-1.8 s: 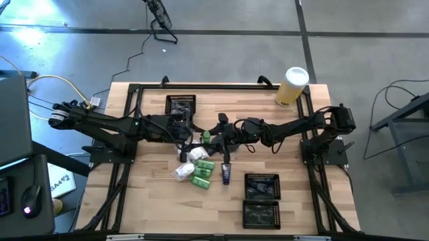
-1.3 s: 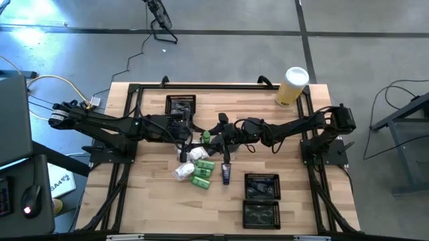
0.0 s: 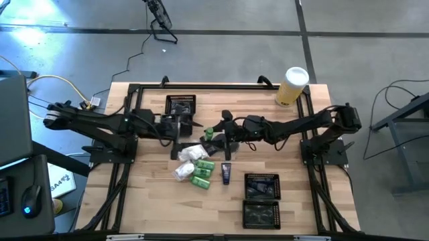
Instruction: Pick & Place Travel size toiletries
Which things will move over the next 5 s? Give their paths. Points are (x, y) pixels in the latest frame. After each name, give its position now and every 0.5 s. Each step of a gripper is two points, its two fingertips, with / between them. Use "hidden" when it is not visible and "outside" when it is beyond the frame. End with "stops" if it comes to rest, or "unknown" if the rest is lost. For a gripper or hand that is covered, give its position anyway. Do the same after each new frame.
small green bottle: (209, 134) (230, 143) (249, 170) (259, 195) (262, 212) (261, 216) stops
robot's left gripper: (203, 126)/(202, 142) (197, 124)/(196, 140) (196, 124)/(195, 140) (196, 125)/(195, 140) (196, 124)/(195, 139) (196, 124)/(195, 139) (196, 124)/(195, 139) (197, 127)/(196, 142) (199, 124)/(200, 136) (199, 128)/(199, 134) (194, 146)/(194, 150)
robot's right gripper: (205, 140)/(205, 131) (229, 152)/(228, 143) (249, 179)/(248, 171) (265, 209)/(263, 201) (269, 223)/(269, 214) (267, 222)/(267, 213) (264, 212)/(263, 206) (257, 182)/(256, 182) (243, 159)/(243, 158) (237, 142)/(237, 142) (236, 131)/(236, 131)

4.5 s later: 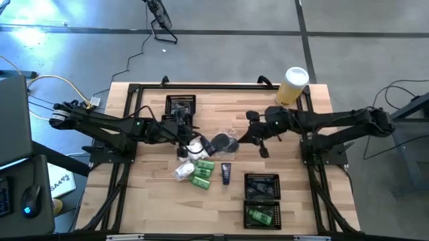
white plastic-wrapped packet: (184, 171) (184, 171) (184, 171) (184, 171) (184, 171) (184, 171) (184, 171) (185, 170) (185, 170) (186, 171) (184, 159)
robot's left gripper: (199, 128)/(199, 134) (194, 146)/(194, 150) (188, 161)/(188, 161) (184, 170)/(184, 170) (181, 169)/(180, 172) (182, 168)/(178, 180) (179, 175)/(177, 189) (184, 167)/(184, 180) (184, 167)/(185, 178) (184, 170)/(184, 174) (182, 162)/(182, 163)
robot's right gripper: (237, 142)/(237, 142) (236, 131)/(236, 131) (235, 126)/(235, 126) stops

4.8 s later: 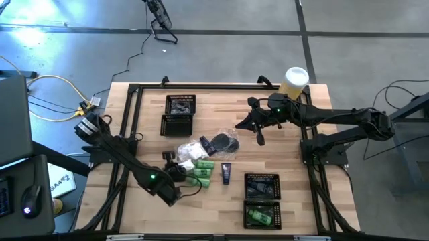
white plastic-wrapped packet: (184, 166) (183, 147) (182, 129) (182, 120) (182, 125) (182, 125) (183, 128) stops
robot's left gripper: (182, 165)/(182, 166) (179, 148)/(179, 149) (175, 118)/(175, 119) (174, 115)/(174, 116) (175, 123)/(175, 124) (176, 123)/(176, 124) (180, 114)/(180, 121) (182, 108)/(182, 116) (192, 120)/(192, 123) (191, 137)/(191, 137) (191, 145)/(190, 145)
robot's right gripper: (235, 126)/(235, 126) (235, 126)/(235, 126) (235, 120)/(235, 119) (236, 116)/(236, 116) (236, 116)/(236, 116) (236, 116)/(236, 116) (236, 116)/(236, 116) (236, 116)/(236, 116) (233, 115)/(233, 115) (230, 115)/(230, 115) (229, 128)/(229, 128)

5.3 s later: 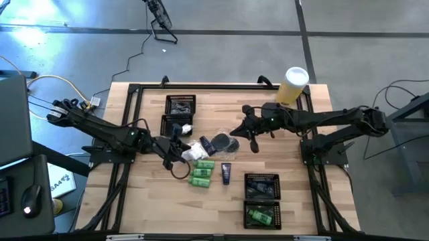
white plastic-wrapped packet: (198, 152) (198, 152) (198, 152) (198, 152) (198, 152) (198, 152) (198, 152) (199, 151) (199, 151) (200, 148) (192, 145)
robot's left gripper: (191, 146)/(191, 147) (190, 146)/(190, 147) (194, 146)/(194, 146) (191, 154)/(191, 154) (189, 151)/(187, 155) (192, 149)/(186, 158) (197, 151)/(191, 159) (199, 146)/(194, 155) (197, 150)/(196, 153) (197, 150)/(197, 151) (198, 142)/(197, 143)
robot's right gripper: (230, 134)/(230, 134) (238, 136)/(238, 136) (250, 128)/(250, 128) (254, 124)/(254, 124) stops

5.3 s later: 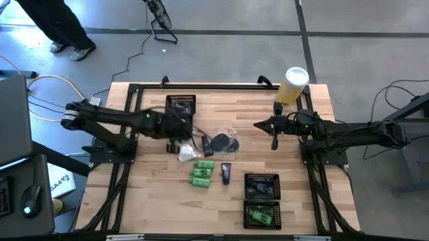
white plastic-wrapped packet: (187, 143) (184, 125) (181, 125) (180, 123) (179, 123) (178, 123) (175, 125) (175, 125) hidden (177, 124) (176, 124)
robot's left gripper: (185, 127)/(185, 129) (177, 120)/(177, 122) (174, 122)/(174, 124) (176, 121)/(177, 122) (175, 118)/(175, 120) (177, 116)/(178, 122) (182, 109)/(183, 116) (203, 121)/(203, 122) (212, 129)/(212, 129) (209, 141)/(209, 142) (204, 141)/(204, 141)

